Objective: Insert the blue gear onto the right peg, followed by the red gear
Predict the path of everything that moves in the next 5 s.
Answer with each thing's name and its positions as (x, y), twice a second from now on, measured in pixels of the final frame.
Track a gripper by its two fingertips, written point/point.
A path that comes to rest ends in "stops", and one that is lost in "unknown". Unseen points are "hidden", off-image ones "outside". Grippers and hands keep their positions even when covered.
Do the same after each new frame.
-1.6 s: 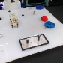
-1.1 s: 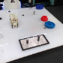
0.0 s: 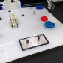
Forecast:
blue gear: (50, 25) (50, 25) (50, 25) (50, 25) (50, 25) (51, 25) (52, 24) (53, 23) (53, 21) (51, 21) (48, 25)
robot gripper: (51, 12)/(61, 9) (50, 19)/(61, 16) (49, 26)/(61, 23) (47, 27)/(61, 24) (45, 28)/(60, 25) (46, 27)/(58, 24) (47, 26)/(57, 24) (48, 24)/(59, 22) (47, 23)/(59, 21) (44, 24)/(57, 21) (41, 28)/(55, 25)

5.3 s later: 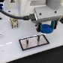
blue gear: (47, 29) (42, 34) (40, 36) (41, 36) (41, 35) (40, 36) (41, 35) (41, 36) (40, 35) (40, 36) (40, 36)
robot gripper: (40, 31)/(54, 29) (35, 36)/(50, 34) (33, 39)/(48, 36) (34, 38)/(48, 36) (34, 37)/(48, 35) (33, 39)/(47, 36) (34, 37)/(48, 35) (34, 38)/(48, 36) (33, 37)/(48, 35) (33, 38)/(47, 36) (33, 38)/(47, 36)

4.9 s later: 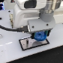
blue gear: (40, 36) (40, 35) (40, 36) (39, 38) (39, 40) (39, 40) stops
robot gripper: (33, 38)/(47, 36) (33, 38)/(47, 35) (33, 38)/(47, 36) (33, 40)/(46, 38) (32, 42)/(46, 40) (32, 41)/(50, 37) (32, 33)/(50, 30) (33, 26)/(50, 23) (35, 20)/(50, 18) (39, 18)/(53, 16) (41, 19)/(54, 17)

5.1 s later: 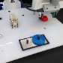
red gear: (44, 19) (45, 19) (45, 18) (47, 17) (48, 13) (48, 12) (48, 13) (49, 18) (49, 24) (47, 30) (44, 34)
robot gripper: (41, 19)/(54, 17) (41, 20)/(52, 18) (42, 21)/(51, 19) (44, 19)/(52, 18) (45, 16)/(52, 15) (44, 15)/(53, 14) (44, 16)/(53, 15) (44, 21)/(54, 20) (44, 28)/(55, 26) (42, 34)/(53, 32) (39, 38)/(50, 36)

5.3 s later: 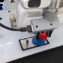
red gear: (43, 35) (43, 35) (42, 35) (42, 35) (42, 35) (42, 35) (41, 36) (40, 35) (40, 35) (40, 36) (40, 37)
robot gripper: (38, 39)/(49, 37) (38, 38)/(48, 36) (38, 38)/(48, 36) (37, 38)/(48, 36) (37, 39)/(47, 37) (37, 38)/(47, 36) (36, 39)/(46, 37) (35, 38)/(45, 36) (35, 38)/(46, 36) (35, 39)/(46, 37) (35, 40)/(45, 38)

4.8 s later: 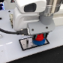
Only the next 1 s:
robot gripper: (35, 40)/(45, 38) (35, 40)/(45, 38) (31, 42)/(48, 39)

